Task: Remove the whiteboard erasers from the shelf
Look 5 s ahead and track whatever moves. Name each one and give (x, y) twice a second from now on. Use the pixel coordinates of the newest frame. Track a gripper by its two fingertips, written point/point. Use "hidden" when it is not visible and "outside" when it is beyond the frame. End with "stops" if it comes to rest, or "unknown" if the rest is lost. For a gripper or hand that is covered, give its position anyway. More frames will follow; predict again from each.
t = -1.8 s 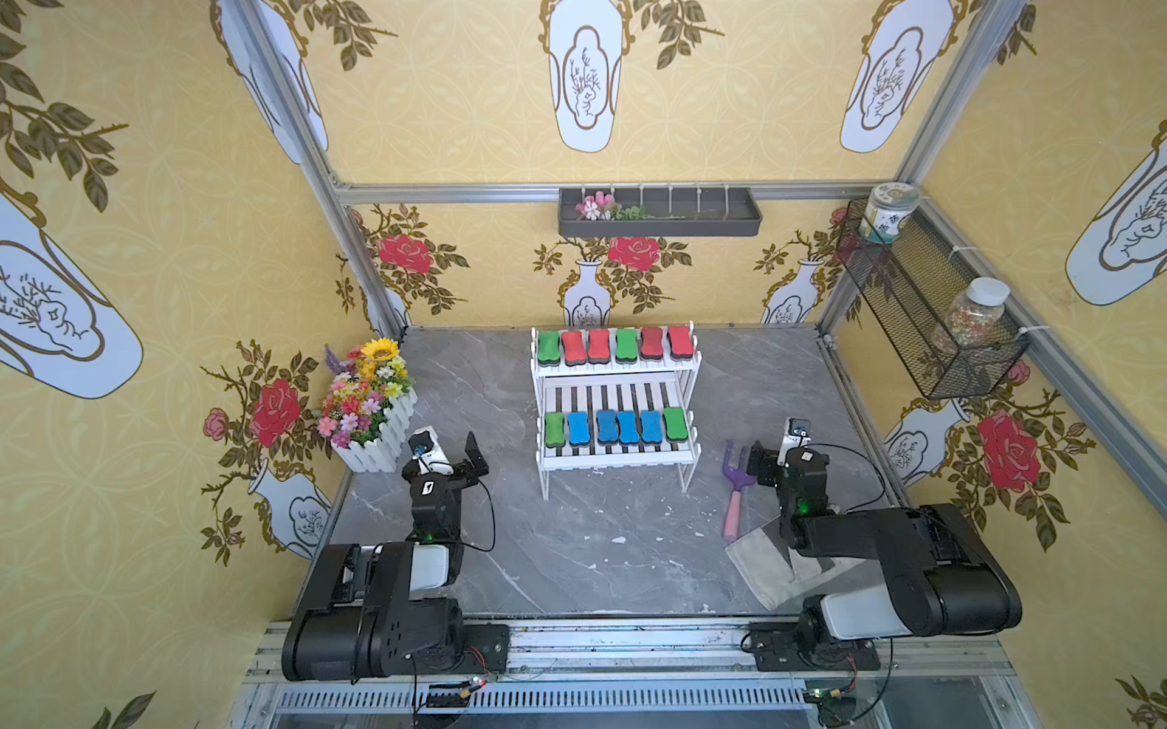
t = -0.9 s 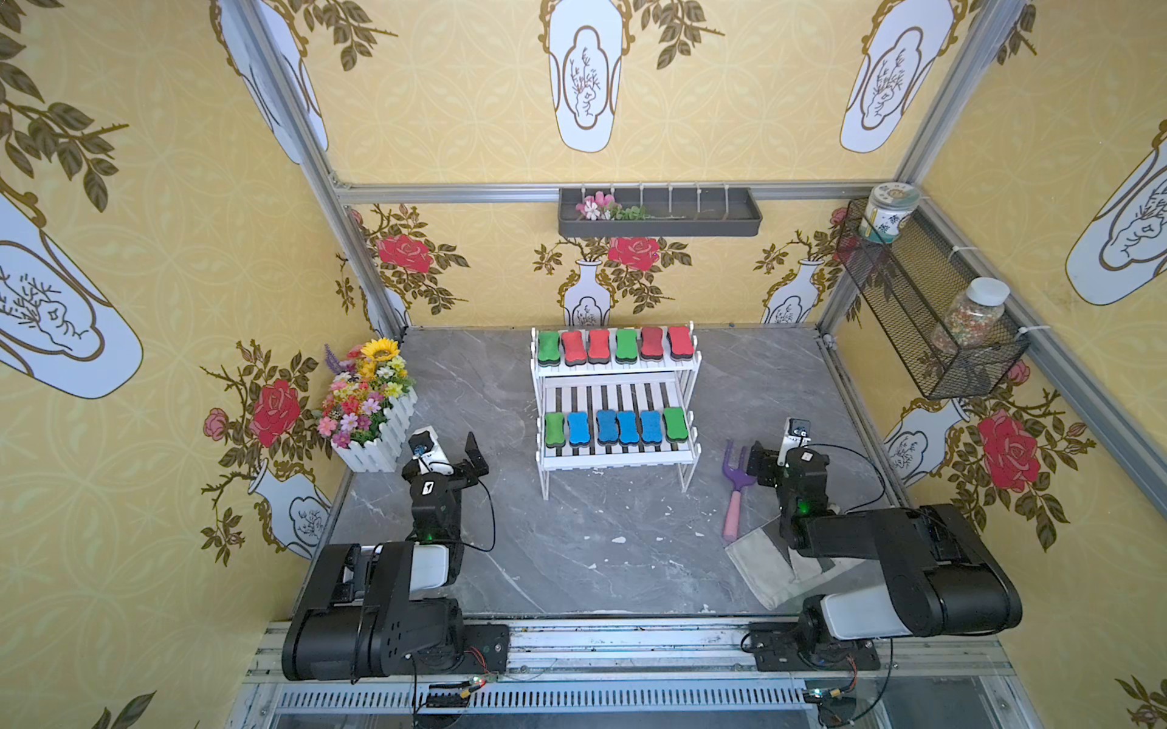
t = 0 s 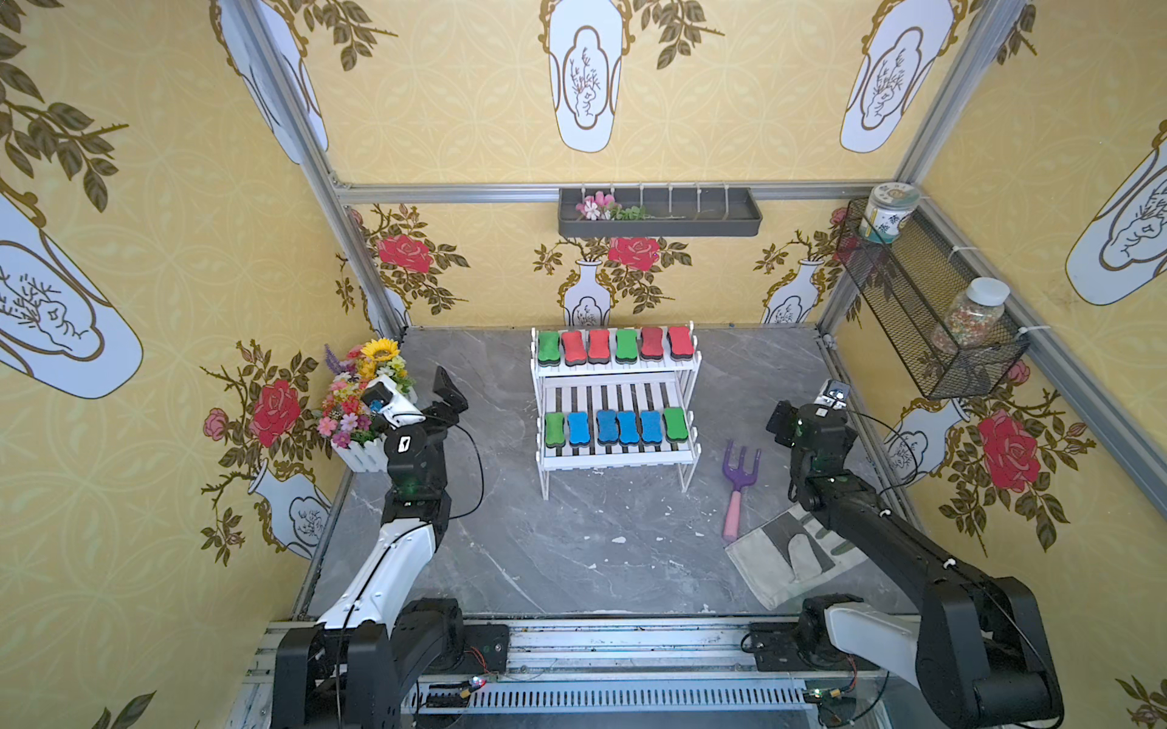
red whiteboard eraser: (651, 341) (651, 341) (651, 341) hidden hidden hidden hidden hidden hidden hidden (600, 463)
robot's left gripper: (398, 391)/(441, 368) (408, 391)/(431, 354) (467, 363)/(486, 330) (506, 357)/(531, 330) (499, 383)/(531, 358) (501, 384)/(532, 360) (502, 384)/(534, 360) (501, 384)/(533, 361) (500, 384)/(532, 362) (497, 386)/(529, 363) (477, 391)/(511, 366)
robot's right gripper: (787, 403)/(834, 421) (772, 412)/(817, 435) (735, 373)/(775, 383) (641, 339)/(680, 339) (644, 334)/(678, 335) (641, 334)/(672, 335) (640, 332)/(669, 334) (639, 336)/(665, 339) (644, 340)/(665, 342) (640, 332)/(659, 334) (597, 471)/(617, 467)

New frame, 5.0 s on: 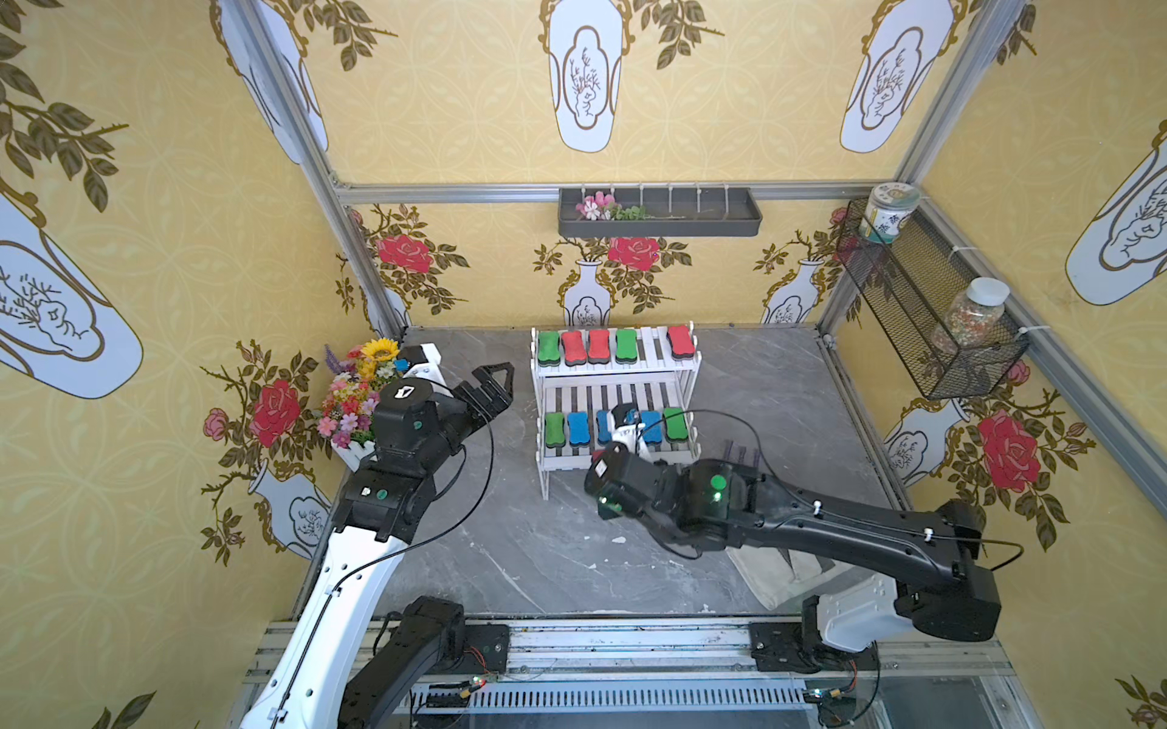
red whiteboard eraser: (600, 463) hidden hidden hidden (547, 532) stops
robot's left gripper: (477, 391)/(511, 366) (447, 396)/(486, 371) (437, 396)/(480, 372) (438, 396)/(480, 372) (483, 397)/(517, 380) (580, 342)/(615, 333) (624, 327)/(660, 324) (617, 337)/(652, 336) (614, 338)/(649, 337) stops
robot's right gripper: (597, 471)/(617, 467) (547, 528)/(564, 524) (535, 531)/(560, 530) (523, 530)/(558, 525) (574, 474)/(610, 470) (681, 455)/(716, 460) (727, 465)/(762, 473) (739, 469)/(773, 478) stops

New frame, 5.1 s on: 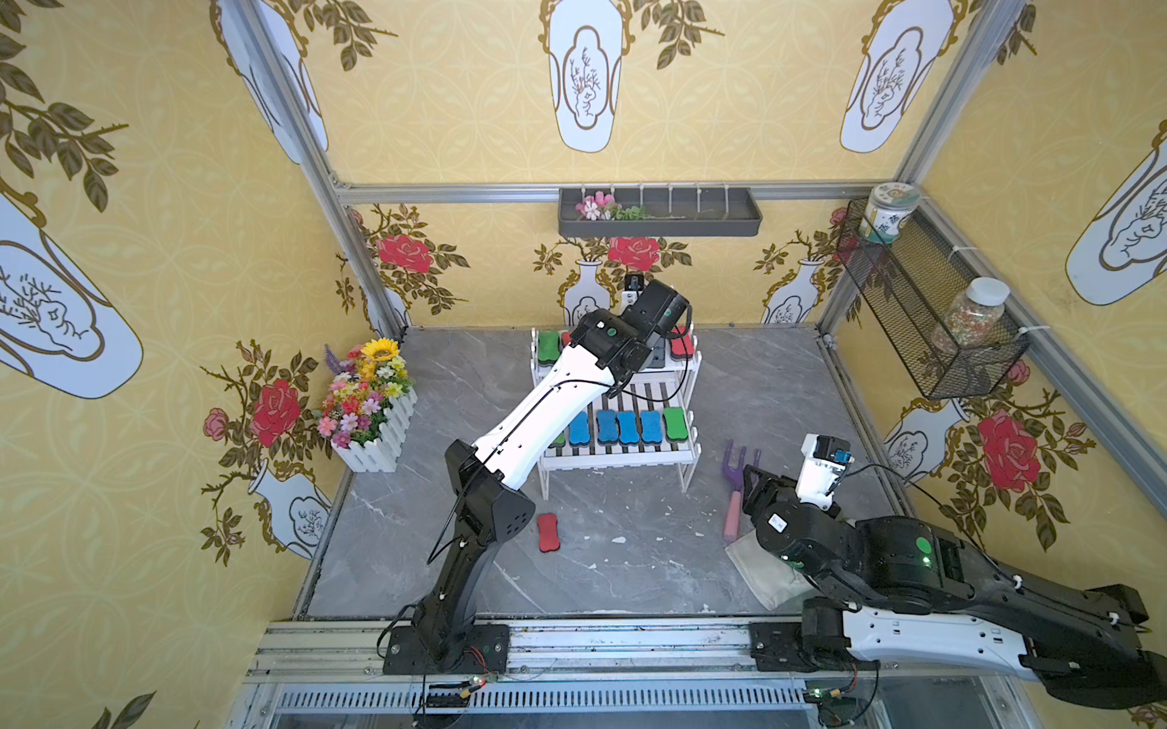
robot's left gripper: (621, 344)/(645, 344) (624, 330)/(644, 330) (632, 383)/(654, 384) (588, 487)/(609, 486) (555, 549)/(574, 545) (571, 543)/(587, 539) (568, 540)/(585, 536) (564, 538)/(581, 534) (559, 537)/(580, 532) (568, 538)/(589, 535) (588, 540)/(607, 539)

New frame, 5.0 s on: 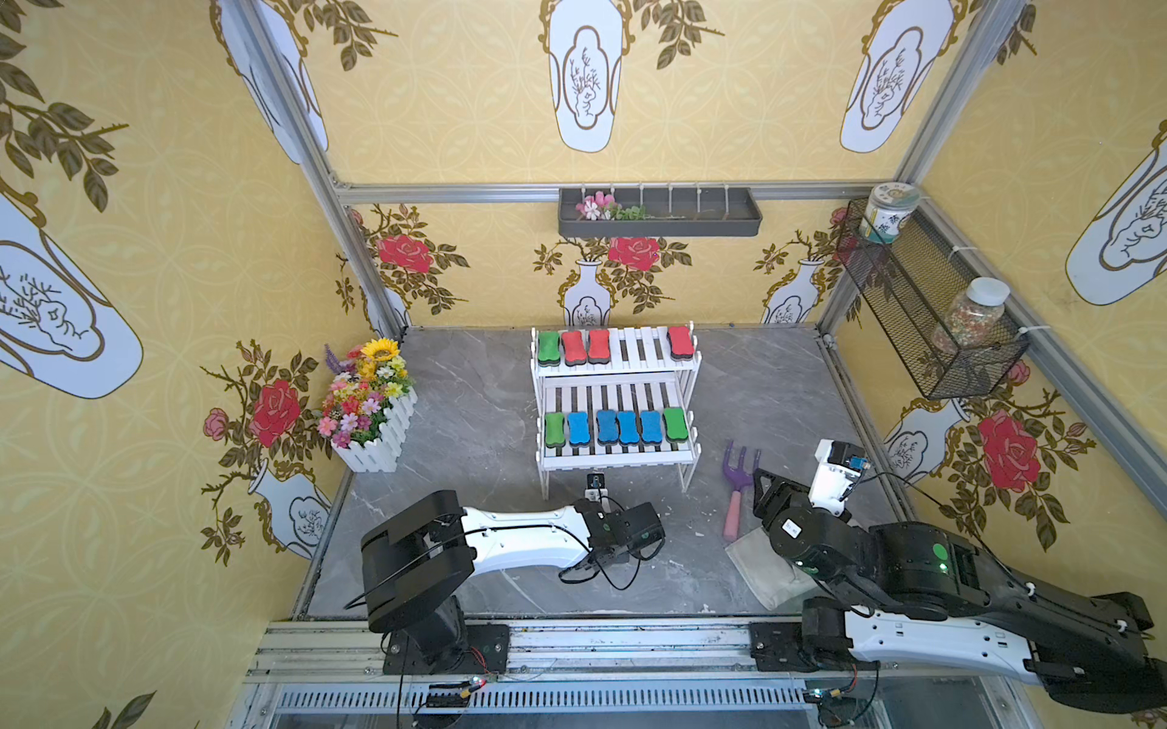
red whiteboard eraser: (680, 339) (680, 339) (680, 339) (680, 339) hidden hidden hidden hidden hidden (642, 374) hidden
robot's left gripper: (588, 540)/(607, 539) (577, 535)/(597, 533) (583, 524)/(604, 523) (585, 457)/(620, 448) (541, 464)/(591, 449) (534, 472)/(584, 461) (530, 473)/(580, 462) (528, 472)/(578, 460) (525, 472)/(575, 460) (515, 475)/(565, 462) (492, 476)/(542, 458)
robot's right gripper: (754, 472)/(787, 483) (758, 473)/(790, 484) (756, 471)/(789, 482) (728, 452)/(765, 459) (666, 317)/(701, 323) (658, 332)/(691, 333) (662, 336)/(692, 336) (664, 340)/(689, 339) (664, 340)/(682, 340) (645, 357)/(664, 355) (619, 505)/(637, 498)

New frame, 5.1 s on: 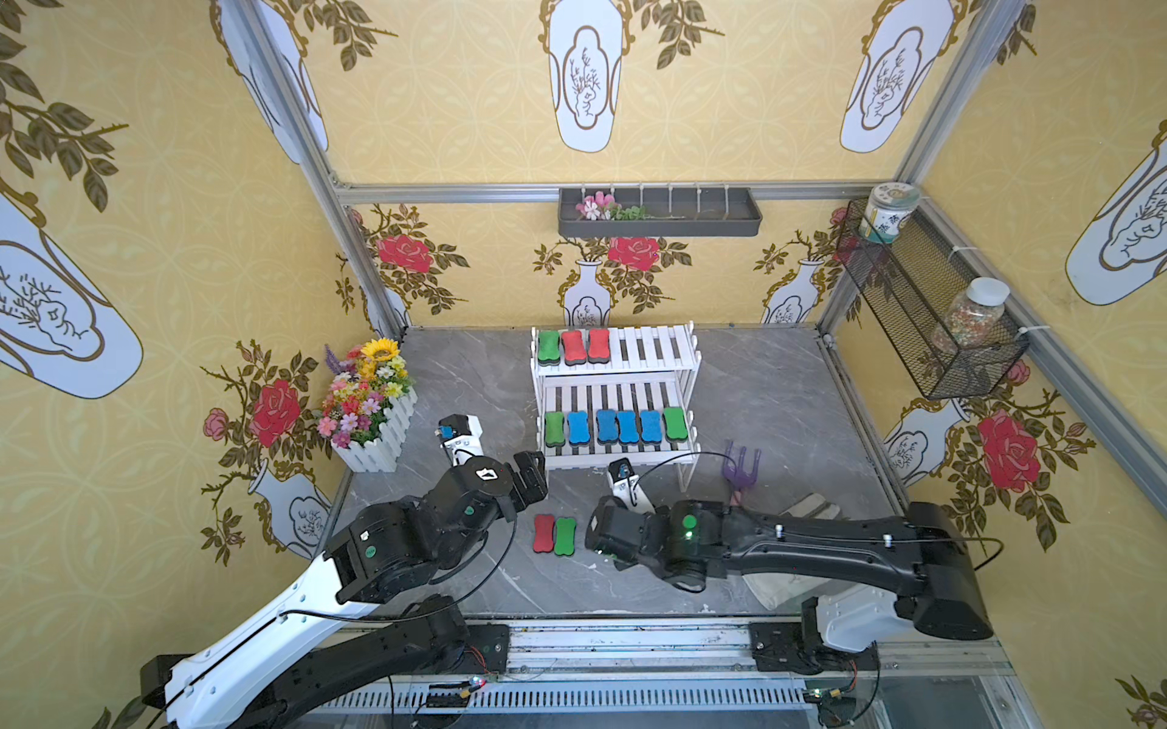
robot's left gripper: (492, 474)/(542, 456) (474, 461)/(523, 439) (474, 462)/(524, 442) (482, 470)/(532, 451) (480, 469)/(530, 450) (483, 469)/(533, 450) (491, 465)/(542, 447) (570, 323)/(607, 313) (584, 327)/(618, 322) (585, 334)/(618, 331) (588, 337)/(614, 336)
robot's right gripper: (615, 526)/(633, 519) (589, 541)/(606, 537) (578, 538)/(601, 534) (580, 535)/(604, 531) (606, 538)/(626, 535) (595, 530)/(615, 527) (590, 519)/(619, 516) (641, 514)/(670, 514) (665, 516)/(694, 517) stops

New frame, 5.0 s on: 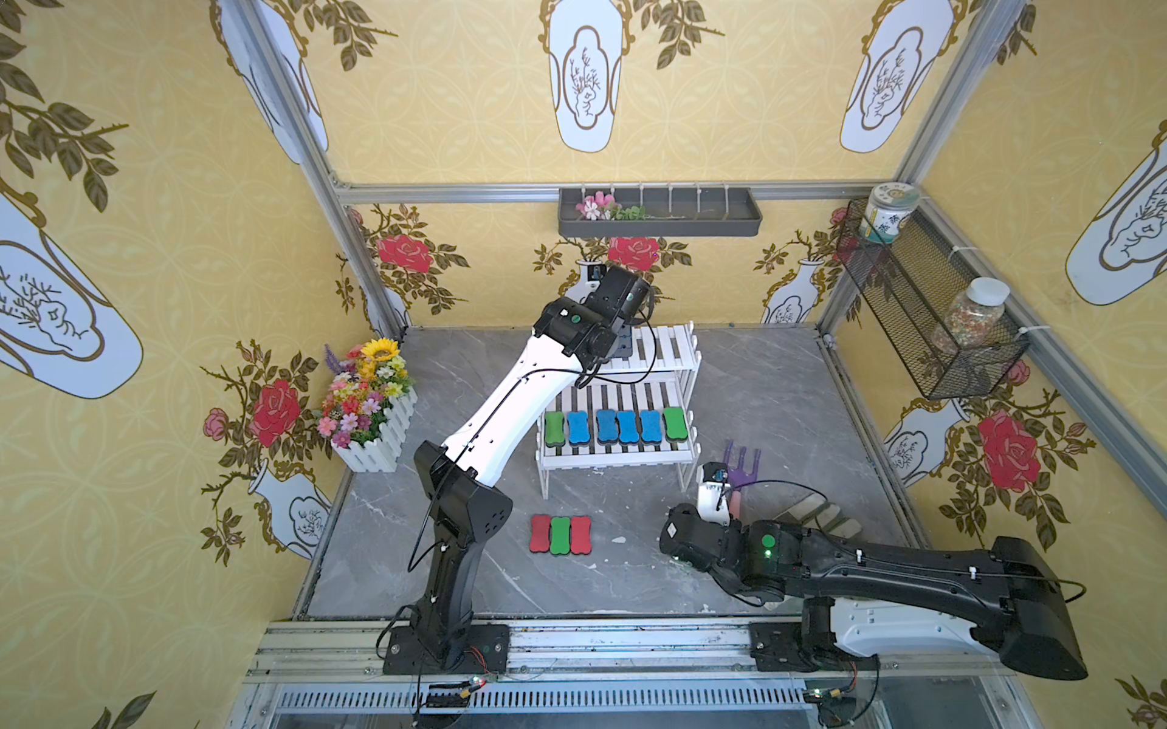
robot's left gripper: (588, 337)/(614, 336) (588, 340)/(612, 340) (600, 330)/(620, 328) (584, 471)/(605, 470) (601, 524)/(618, 521) (617, 526)/(633, 524) (598, 532)/(629, 529) (612, 516)/(660, 511) (559, 508)/(610, 498) (534, 497)/(585, 489) (528, 497)/(579, 489)
robot's right gripper: (670, 513)/(699, 515) (671, 512)/(699, 515) (673, 510)/(702, 513) (687, 510)/(715, 515) (729, 498)/(757, 506) (746, 495)/(775, 504) (741, 495)/(773, 505) (692, 527)/(722, 531) (615, 548)/(638, 547) (611, 539)/(629, 539) (599, 533)/(613, 533)

